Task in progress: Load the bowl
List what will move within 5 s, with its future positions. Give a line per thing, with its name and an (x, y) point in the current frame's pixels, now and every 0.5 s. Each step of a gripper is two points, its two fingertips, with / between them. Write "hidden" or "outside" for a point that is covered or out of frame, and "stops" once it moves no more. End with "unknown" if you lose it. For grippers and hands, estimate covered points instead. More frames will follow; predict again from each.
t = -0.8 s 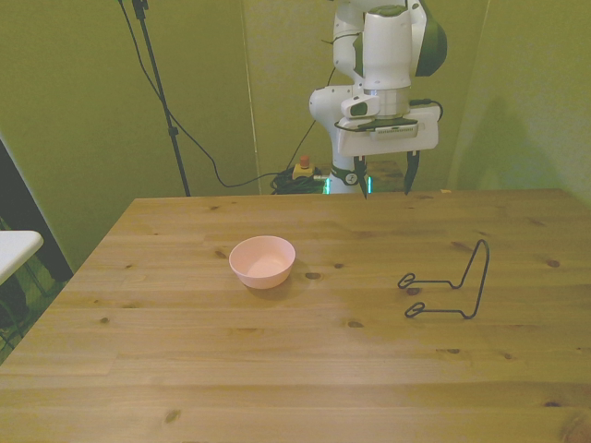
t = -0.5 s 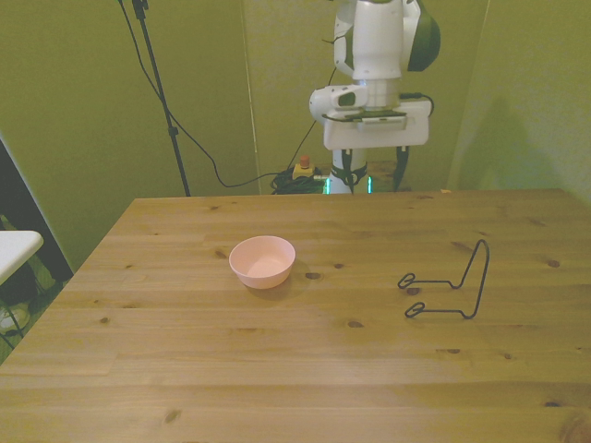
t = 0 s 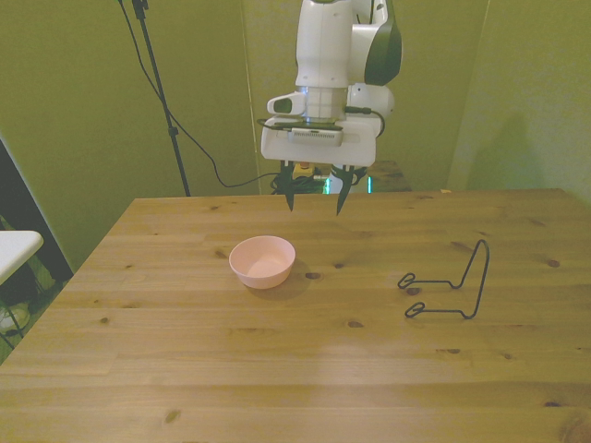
pink bowl: (262, 262) (262, 262) (262, 262) (262, 262) (265, 263) (285, 258) (334, 247) (392, 247) (428, 252) (445, 261) (449, 268)
gripper: (294, 205)/(335, 210) (277, 248)/(317, 257) (275, 265)/(314, 275) (277, 266)/(308, 273) (286, 269)/(299, 272) (308, 264)/(308, 264) (376, 224)/(376, 224) (427, 229)/(427, 229) (451, 227)/(451, 227) (466, 235)/(466, 235) (468, 244)/(468, 244)

